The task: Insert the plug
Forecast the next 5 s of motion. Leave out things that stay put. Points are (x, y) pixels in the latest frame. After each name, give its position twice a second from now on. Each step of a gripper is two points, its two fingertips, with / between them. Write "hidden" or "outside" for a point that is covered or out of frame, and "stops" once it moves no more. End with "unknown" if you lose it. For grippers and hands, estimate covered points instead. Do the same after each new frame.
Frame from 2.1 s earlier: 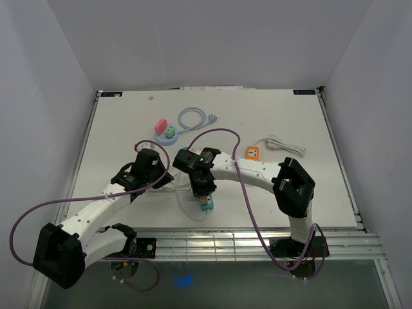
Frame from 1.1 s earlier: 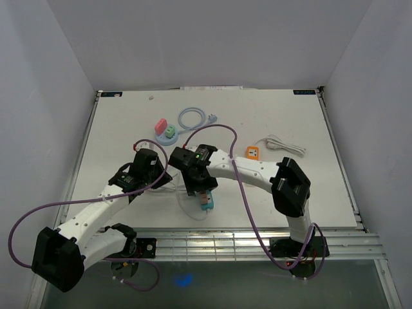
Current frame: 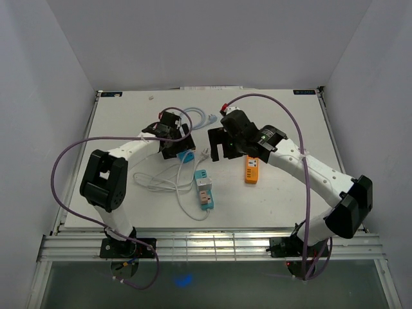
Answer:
blue plug adapter: (186, 154) (186, 154) (186, 154) (186, 154) (186, 152) (185, 140) (188, 124) (193, 128) (198, 133) (199, 134) (201, 134)
robot's left gripper: (176, 155)/(193, 148) (176, 154)/(192, 145) (176, 154)/(191, 147) (180, 151)/(192, 147) (180, 151)/(192, 148) (179, 136)/(191, 133) (180, 118)/(193, 114) (187, 124)/(200, 119) (192, 128)/(204, 123) (195, 129)/(207, 125) (193, 130)/(210, 124)
robot's right gripper: (212, 155)/(234, 150) (220, 150)/(242, 145) (223, 151)/(244, 147) (224, 154)/(244, 151) (223, 156)/(243, 152) (218, 153)/(236, 148) (215, 144)/(228, 141) (207, 139)/(216, 138) (203, 135)/(211, 135) (202, 133)/(207, 134) (203, 133)/(205, 133)

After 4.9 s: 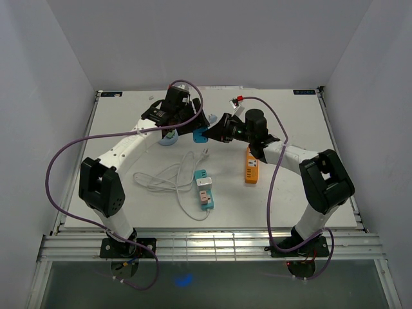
blue plug adapter: (200, 135) (208, 134) (214, 131) (213, 131) (212, 132) (213, 131) (211, 130) (211, 128) (210, 128) stops
robot's left gripper: (194, 130)/(209, 124) (181, 128)/(199, 120) (189, 131)/(202, 129) (199, 124)/(205, 125) (206, 127)/(210, 128) (213, 130)/(214, 130) (211, 129)/(212, 130) (211, 127)/(212, 127) (210, 127)/(214, 127) (211, 127)/(214, 127) (214, 129)/(215, 129)
robot's right gripper: (203, 133)/(205, 133) (210, 136)/(212, 136) (217, 131)/(218, 131) (217, 130)/(217, 130) (216, 131)/(216, 131) (216, 130)/(216, 130) (217, 131)/(215, 131) (215, 133)/(215, 133) (215, 133)/(214, 133) stops

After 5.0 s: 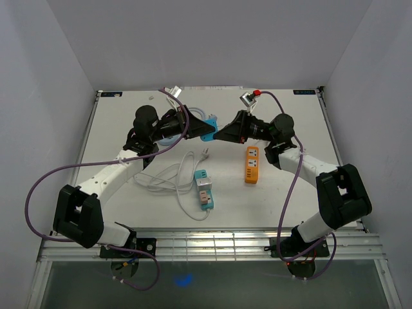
blue plug adapter: (209, 130) (205, 120) (211, 128) (217, 137) (220, 140) (223, 141) (229, 144) (238, 151) (232, 152) (229, 152) (226, 155)
orange power strip: (252, 165) (252, 165) (252, 165) (252, 165) (245, 163) (237, 165) (235, 167) (235, 167) (235, 167) (235, 165) (229, 167)
robot's left gripper: (214, 129)/(215, 129) (209, 118)/(211, 118) (216, 134)/(219, 133) (222, 141)/(226, 141) (222, 140)/(226, 140) (225, 142)/(229, 142) (231, 145)/(234, 146) (240, 152)/(243, 154) (233, 152)/(237, 153) (230, 151)/(234, 153) (227, 156)/(231, 157)
robot's right gripper: (213, 135)/(213, 135) (227, 141)/(228, 140) (247, 145)/(258, 147) (260, 159)/(267, 162) (249, 159)/(255, 161) (238, 162)/(245, 164) (251, 154)/(259, 156) (256, 156)/(263, 159) (252, 153)/(260, 158) (244, 144)/(252, 149) (234, 148)/(238, 150)

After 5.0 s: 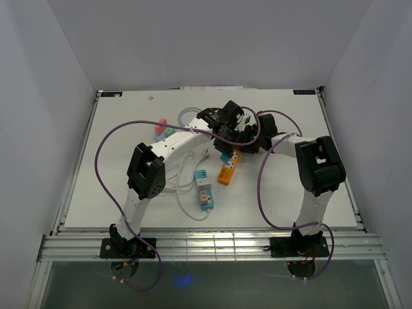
blue plug adapter: (226, 155) (226, 159) (227, 162) stops
robot's left gripper: (228, 155)/(232, 157) (225, 160)/(229, 161) (228, 164)/(232, 165) stops

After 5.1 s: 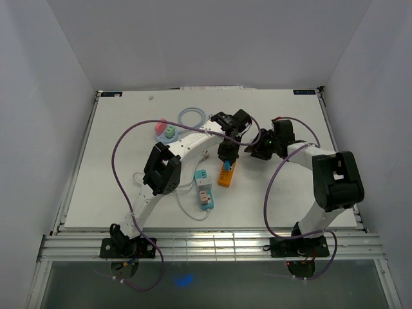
robot's right gripper: (244, 150)/(250, 154) (240, 162)/(245, 165) (236, 160)/(239, 163) (234, 162)/(235, 163) (233, 162)/(235, 163) (233, 161)/(234, 162) (233, 161)/(234, 162) (233, 161)/(234, 162) (234, 162)/(236, 163) (238, 161)/(240, 162) (239, 162)/(241, 163)

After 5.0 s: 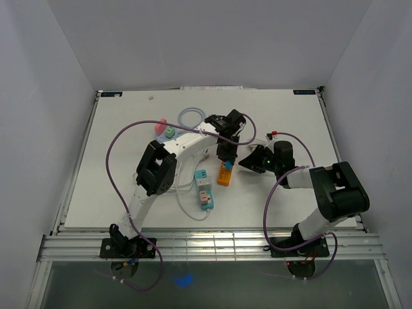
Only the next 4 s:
robot's left gripper: (228, 163)/(232, 163) (228, 162)/(232, 163) (224, 163)/(228, 163) (222, 162)/(226, 162) (214, 156)/(228, 159) (208, 153)/(228, 156) (178, 140)/(198, 138) (144, 144)/(164, 141) (132, 155)/(153, 154)
robot's right gripper: (239, 162)/(241, 163) (240, 161)/(242, 162) (241, 162)/(243, 163) (241, 162)/(243, 163) (241, 162)/(243, 163) (241, 161)/(244, 163) (245, 151)/(260, 153) (263, 143)/(282, 142) (277, 144)/(297, 146)

